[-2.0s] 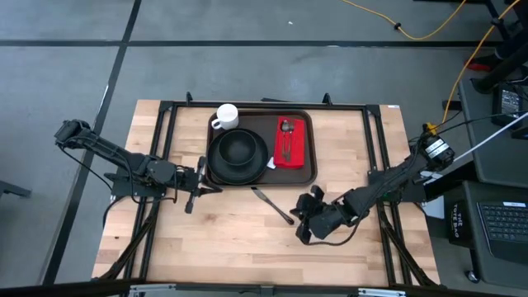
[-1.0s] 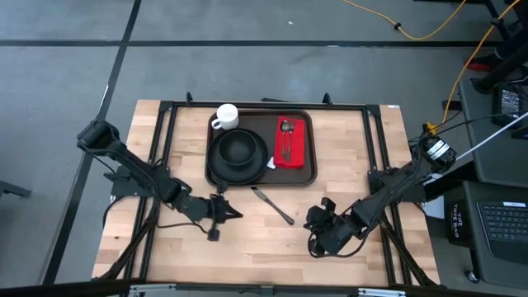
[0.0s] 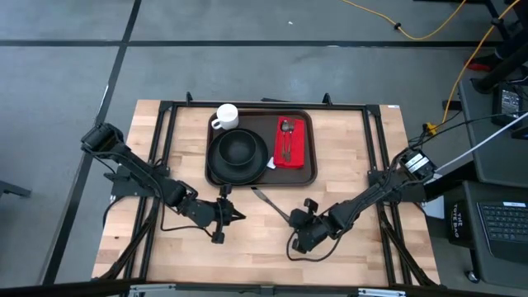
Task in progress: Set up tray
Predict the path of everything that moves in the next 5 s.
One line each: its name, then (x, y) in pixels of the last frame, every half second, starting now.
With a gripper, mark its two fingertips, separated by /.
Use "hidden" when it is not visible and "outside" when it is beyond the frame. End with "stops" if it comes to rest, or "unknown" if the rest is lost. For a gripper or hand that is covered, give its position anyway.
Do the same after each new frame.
robot's right gripper: (290, 226)/(290, 225) (290, 224)/(290, 223) (291, 225)/(291, 225) (294, 228)/(294, 228) (302, 224)/(302, 224) (295, 226)/(295, 225) stops

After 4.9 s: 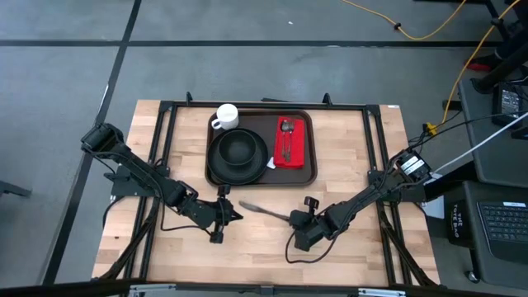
robot's left gripper: (243, 218)/(243, 218) (242, 219)/(242, 221) (247, 207)/(247, 214) (247, 207)/(246, 214) (247, 208)/(246, 215) (246, 205)/(245, 213) (246, 205)/(245, 212) (246, 206)/(245, 213) (246, 208)/(244, 215) (247, 203)/(245, 214) (246, 199)/(245, 211)

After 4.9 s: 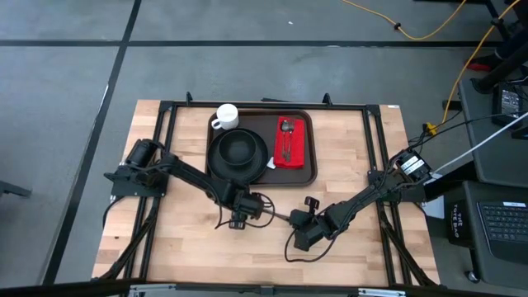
robot's right gripper: (295, 223)/(295, 223) (295, 223)/(295, 223) (295, 223)/(295, 223) (295, 223)/(295, 223) (295, 223)/(295, 223) (295, 223)/(295, 223) (295, 223)/(295, 223) (294, 224)/(294, 223) (287, 228)/(287, 225) (288, 226)/(288, 223) (282, 220)/(282, 217)

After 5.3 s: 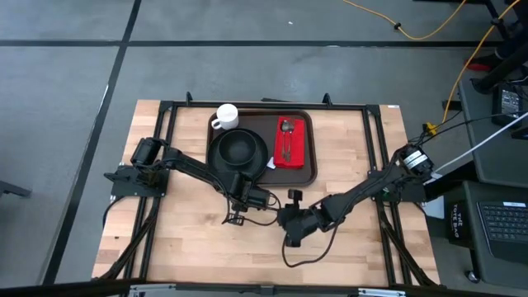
robot's right gripper: (278, 219)/(278, 215) (275, 218)/(276, 207) (276, 217)/(278, 206) (280, 218)/(281, 207) (276, 217)/(277, 206) (273, 215)/(273, 204) (271, 215)/(271, 205) (270, 215)/(271, 204) (270, 213)/(271, 204) stops

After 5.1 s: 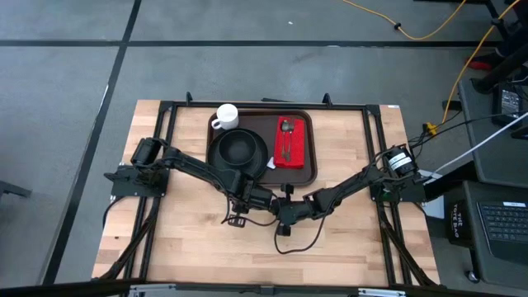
metal table knife: (269, 209) (269, 211) (269, 212) (272, 208) (276, 203) (277, 196) (277, 187) (279, 176) (283, 159) (288, 142) (291, 132)
robot's left gripper: (246, 203)/(245, 206) (246, 202)/(245, 208) (241, 198)/(239, 205) (238, 198)/(238, 201) (227, 205)/(227, 207) (223, 206)/(223, 206) (227, 199)/(227, 199) (215, 186)/(215, 186) (216, 176)/(216, 176) (216, 171)/(216, 171) (216, 169)/(216, 170)
robot's right gripper: (269, 211)/(270, 208) (269, 213)/(269, 210) (270, 214)/(270, 211) (276, 215)/(276, 213) (276, 211)/(277, 208) (276, 195)/(277, 192) (277, 186)/(278, 184) (273, 181)/(275, 179) (274, 165)/(276, 163) (290, 143)/(293, 142) (292, 136)/(295, 135)

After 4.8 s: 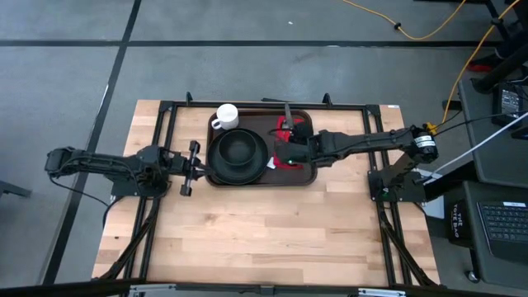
metal table knife: (290, 132) (292, 132) (295, 135) (299, 144) stops
robot's left gripper: (216, 172)/(216, 172) (214, 162)/(214, 162) (207, 156)/(207, 157) stops
robot's right gripper: (292, 136)/(295, 135) (294, 135)/(297, 135) (295, 138)/(298, 138) (296, 146)/(298, 146) stops

